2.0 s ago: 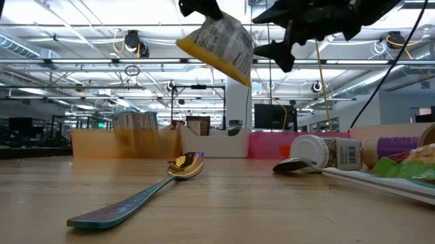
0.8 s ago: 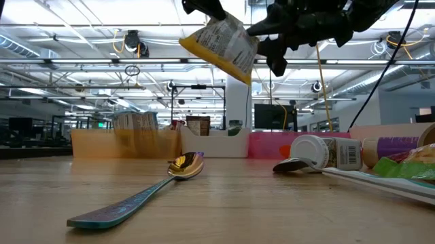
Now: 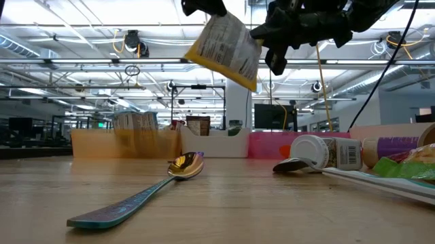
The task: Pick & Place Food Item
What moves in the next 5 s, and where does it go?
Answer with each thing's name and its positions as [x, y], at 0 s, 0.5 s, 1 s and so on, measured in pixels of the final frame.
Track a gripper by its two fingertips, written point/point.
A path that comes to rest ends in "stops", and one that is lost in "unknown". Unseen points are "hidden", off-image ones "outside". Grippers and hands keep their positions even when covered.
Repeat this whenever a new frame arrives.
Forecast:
yellow and white snack bag: [226, 50] [234, 63] [242, 75] [244, 73] [243, 60] [241, 54] [239, 54] [222, 56] [183, 60] [144, 65] [139, 77]
robot's left gripper: [223, 17]/[224, 14] [224, 23]/[226, 6] [230, 16]/outside [235, 22]/[238, 1] [238, 32]/[241, 12] [236, 31]/[237, 21] [237, 26]/[237, 25] [232, 25]/[232, 25] [195, 24]/[195, 24] [148, 50]/[148, 50] [149, 69]/[149, 69]
robot's right gripper: [246, 37]/[246, 37] [249, 40]/[249, 40] [253, 52]/[253, 52] [253, 43]/[253, 43] [247, 27]/[247, 27] [246, 23]/[246, 23] [246, 24]/[246, 24] [246, 20]/[244, 33] [252, 10]/[248, 32] [251, 12]/[248, 33] [250, 18]/[248, 38]

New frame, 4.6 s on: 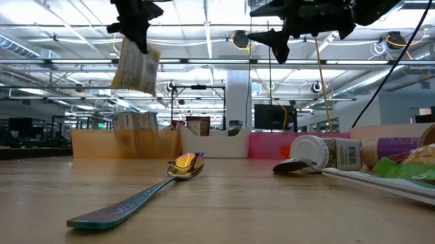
yellow and white snack bag: [137, 66] [140, 80] [143, 93] [146, 107] [148, 117] [149, 121] [148, 126] [147, 134] stops
robot's left gripper: [146, 54]/[146, 54] [150, 72]/[150, 72] [151, 86]/[151, 86] [153, 101]/[153, 101] [153, 112]/[153, 112] [155, 112]/[156, 112] [154, 112]/[159, 113] [156, 105]/[167, 106] [172, 49]/[180, 42] outside outside
robot's right gripper: [250, 16]/[248, 35] [250, 18]/[248, 38] [250, 19]/[248, 39] [251, 23]/[249, 43] [251, 23]/[249, 43] [251, 24]/[249, 43] [251, 24]/[249, 43] [251, 24]/[249, 43] [251, 24]/[249, 43] [251, 19]/[250, 41] outside/[250, 17]

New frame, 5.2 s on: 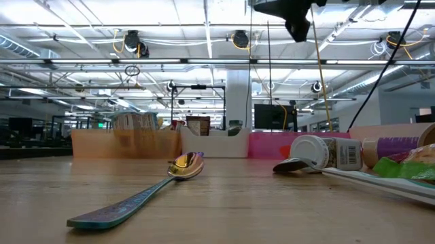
iridescent spoon with teal handle: [141, 192] [141, 192] [141, 192] [141, 192] [141, 191] [139, 190] [170, 172] [232, 111] [262, 59] [266, 57] [267, 53]
robot's left gripper: outside [183, 36]/[173, 14] [203, 83]/[196, 65] [190, 125]/[183, 110] [192, 154]/[189, 143] [188, 162]/[185, 155] [195, 149]/[195, 149] [217, 78]/[217, 78] [234, 48]/[234, 48] [232, 53]/[232, 53] [233, 41]/[233, 41]
robot's right gripper: outside/[255, 10] outside/[267, 21] [298, 3]/[293, 31] [312, 11]/[307, 39] [308, 16]/[304, 43] [305, 21]/[303, 46] [303, 23]/[301, 47] [299, 16]/[297, 40] outside/[287, 11] [260, 21]/[269, 25] [264, 44]/[272, 45]

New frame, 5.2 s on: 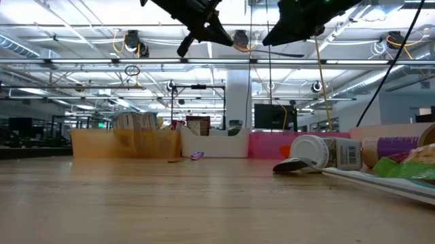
iridescent spoon with teal handle: [268, 52] [270, 46] [271, 46] [270, 49] [269, 50] [269, 49] [268, 48] [273, 59] [277, 73] [280, 99] [283, 124]
robot's left gripper: [232, 42]/[232, 42] [233, 41]/[233, 41] [236, 35]/[236, 35] [234, 40]/[234, 40] [234, 40]/[234, 40] [234, 40]/[236, 37] [235, 39]/[242, 24] [223, 3]/outside outside outside outside
robot's right gripper: [264, 45]/[272, 45] [269, 51]/[274, 51] [271, 57]/[277, 56] [272, 57]/[276, 57] [272, 57]/[272, 57] [273, 57]/[273, 57] [272, 57]/[272, 57] [277, 63]/[277, 63] [278, 77]/[278, 77] [284, 109]/[284, 109] [288, 128]/[288, 128]

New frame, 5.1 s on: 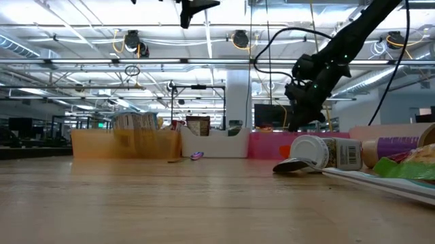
iridescent spoon with teal handle: [284, 129] [286, 135] [287, 141] [288, 146] hidden hidden hidden hidden hidden hidden hidden
robot's left gripper: [220, 2]/outside [219, 5]/outside [217, 5]/outside [217, 9]/outside [218, 7]/outside [218, 1]/outside [213, 18]/outside [213, 10]/outside [207, 1]/outside outside [179, 15]/outside
robot's right gripper: [290, 130]/[290, 130] [296, 139]/[296, 139] [297, 144]/[297, 144] [297, 145]/[297, 145] [296, 144]/[298, 145] [286, 126]/[292, 130] [260, 71]/[263, 83] [248, 34]/[245, 51] outside/[235, 16] [253, 3]/[250, 18] [246, 32]/[246, 45]

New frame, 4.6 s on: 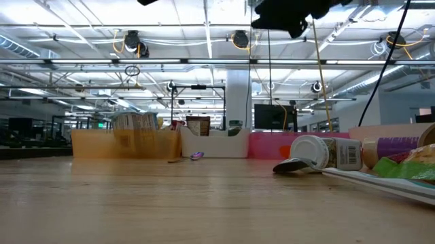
robot's left gripper: outside [182, 29]/[187, 5] [196, 96]/[201, 86] [194, 130]/[200, 125] [197, 143]/[206, 141] [195, 150]/[204, 151] [193, 152]/[200, 154] [195, 155]/[198, 155] [199, 155]/[199, 154] [221, 130]/[224, 129] [204, 133]/[215, 129]
robot's right gripper: [256, 16]/[253, 28] [246, 32]/[245, 46] [255, 50]/[252, 62] [282, 72]/[281, 83] [288, 71]/[287, 84] stops

